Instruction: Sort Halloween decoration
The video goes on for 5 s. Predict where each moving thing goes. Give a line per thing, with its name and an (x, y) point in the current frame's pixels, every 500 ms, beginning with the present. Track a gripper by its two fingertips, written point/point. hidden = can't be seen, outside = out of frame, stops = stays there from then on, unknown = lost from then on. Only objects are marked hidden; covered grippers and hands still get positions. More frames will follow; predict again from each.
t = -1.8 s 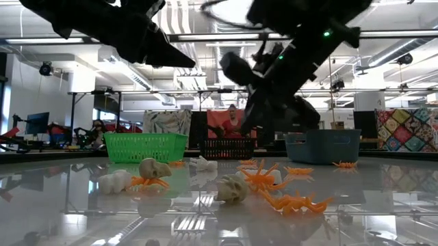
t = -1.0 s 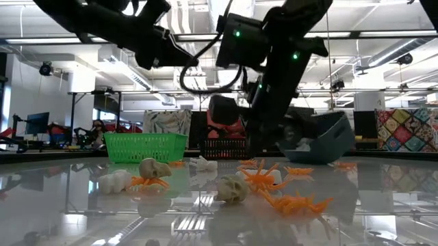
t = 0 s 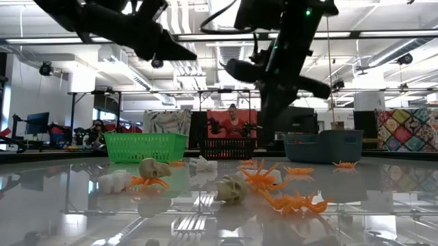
robot's left gripper: (195, 57)/(195, 57) (193, 48)/(193, 48) (193, 51)/(193, 51) (191, 58)/(191, 59) (183, 44)/(183, 44) (181, 43)/(181, 42) (182, 46)/(182, 44) (183, 44)/(183, 42) (182, 46)/(182, 45) (171, 65)/(168, 63) (170, 68)/(167, 66)
robot's right gripper: (265, 123)/(265, 123) (281, 132)/(281, 132) (285, 134)/(285, 134) (271, 120)/(271, 120) (261, 121)/(261, 121) (252, 124)/(252, 123) (250, 131)/(247, 131) (245, 140)/(245, 139) (249, 153)/(245, 149) (252, 166)/(248, 162) (252, 166)/(249, 164)

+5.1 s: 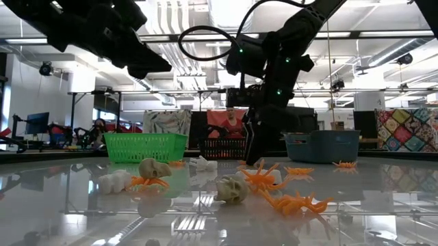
orange toy spider: (246, 162) (243, 162) (239, 162) (235, 160) (231, 145) (224, 125) (229, 128) hidden hidden hidden hidden
robot's left gripper: (170, 68)/(167, 66) (170, 68)/(167, 66) (170, 68)/(167, 66) (170, 67)/(168, 65) (171, 66)/(168, 64) (170, 66)/(168, 64) (173, 62)/(170, 59) (162, 60)/(160, 54) (67, 92)/(64, 82) outside outside
robot's right gripper: (251, 166)/(249, 164) (246, 163)/(245, 161) (244, 161)/(244, 161) (242, 159)/(242, 159) (234, 137)/(234, 137) (225, 121)/(225, 121) (232, 123)/(232, 123) (236, 123)/(240, 125) (237, 95)/(238, 101) (289, 68)/(280, 79) (299, 51)/(288, 67)

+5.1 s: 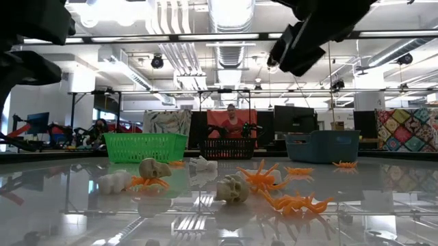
robot's left gripper: outside outside outside outside outside outside (91, 92)/(89, 93) (144, 108)/(144, 108) (148, 127)/(148, 127) (150, 127)/(151, 127) (178, 89)/(178, 88)
robot's right gripper: (296, 53)/(284, 67) (259, 13)/(249, 31) (243, 20)/(236, 39) (242, 26)/(235, 44) (239, 23)/(233, 41) (239, 24)/(233, 40) (239, 24)/(232, 39) (240, 27)/(232, 42) (232, 29)/(227, 43) (233, 34)/(226, 44) (228, 26)/(223, 39)

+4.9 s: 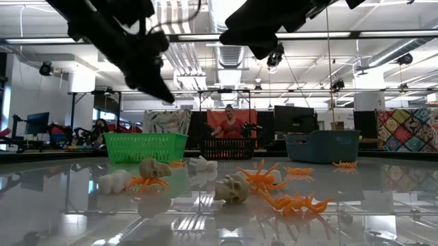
orange toy spider: (298, 171) (298, 171) (298, 171) (298, 171) (298, 171) (298, 171) (297, 172) (296, 172) (295, 171) (294, 170) (270, 115)
robot's left gripper: (172, 101)/(173, 100) (185, 63)/(184, 61) (190, 49)/(189, 47) stops
robot's right gripper: (229, 28)/(224, 40) (245, 50)/(239, 59) (295, 122)/(288, 122) (319, 149)/(313, 147) (307, 151)/(302, 147) (296, 160)/(294, 157) (302, 172)/(296, 166) (298, 178)/(295, 173) (298, 178)/(296, 175) (295, 171)/(293, 170) (273, 122)/(273, 123)

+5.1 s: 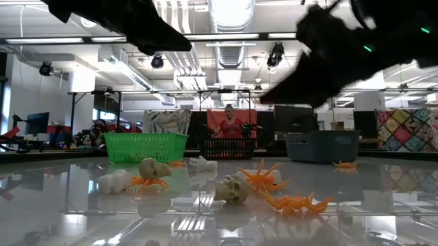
orange toy spider: (263, 100) hidden (227, 133) hidden hidden hidden hidden hidden hidden hidden hidden
robot's left gripper: (189, 47)/(188, 45) (177, 28)/(175, 25) (175, 29)/(173, 25) (172, 36)/(170, 32) (163, 45)/(161, 40) (165, 53)/(163, 49) (172, 41)/(170, 37) (173, 39)/(171, 34) (169, 34)/(167, 27) (162, 18)/(157, 9) (163, 24)/(159, 15)
robot's right gripper: (262, 103)/(262, 105) (231, 78)/(233, 79) (230, 121)/(233, 121) (224, 118)/(232, 119) (227, 72)/(232, 81) (263, 48)/(259, 61) (294, 67)/(286, 77) (303, 107)/(292, 113) (289, 147)/(277, 147) (283, 183)/(271, 178) (271, 180)/(266, 178)

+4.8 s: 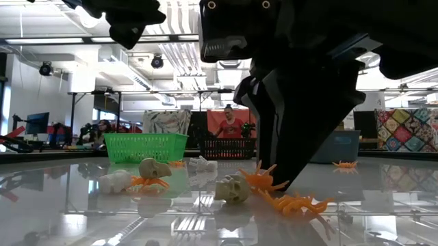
white plastic vampire teeth: (261, 178) (257, 178) (273, 141) (282, 88) (309, 113) hidden hidden hidden hidden hidden hidden
orange toy spider: (261, 180) (252, 178) (253, 187) stops
robot's left gripper: (162, 18)/(158, 9) (162, 37)/(157, 30) (174, 79)/(170, 75) (195, 55)/(191, 51) (200, 69)/(197, 67) (202, 84)/(201, 83) (200, 115)/(197, 117) (203, 130)/(200, 133) (198, 156)/(198, 163) (196, 160)/(196, 165) (195, 162)/(195, 163)
robot's right gripper: (277, 182)/(267, 178) (270, 177)/(269, 176) (289, 142)/(288, 142) (292, 91)/(292, 91) (313, 108)/(314, 108) (314, 123)/(319, 123) (289, 99)/(295, 101) (286, 86)/(291, 88) stops

